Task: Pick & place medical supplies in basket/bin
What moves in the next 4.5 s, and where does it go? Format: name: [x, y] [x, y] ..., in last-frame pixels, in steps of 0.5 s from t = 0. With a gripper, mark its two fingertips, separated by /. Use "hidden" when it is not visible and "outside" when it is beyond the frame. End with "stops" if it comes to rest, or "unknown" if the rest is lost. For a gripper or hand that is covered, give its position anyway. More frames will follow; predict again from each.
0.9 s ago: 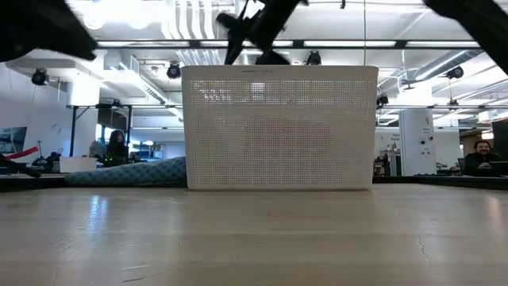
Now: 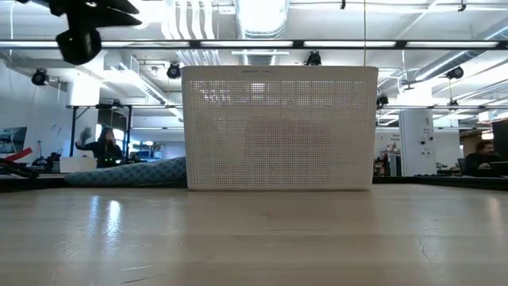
robot's left gripper: [136, 20]/[136, 15] outside [137, 1]/outside [106, 44]/[103, 40] [116, 45]/[113, 42] [121, 73]/[119, 71] [122, 97]/[120, 95] [120, 118]/[118, 116] [118, 128]/[117, 126] [118, 128]/[117, 126]
robot's right gripper: outside outside outside outside/[408, 12] outside/[410, 13] [422, 48]/[401, 77] [421, 37]/[399, 67] [444, 41]/[407, 60] [437, 55]/[403, 72] [437, 54]/[403, 72]

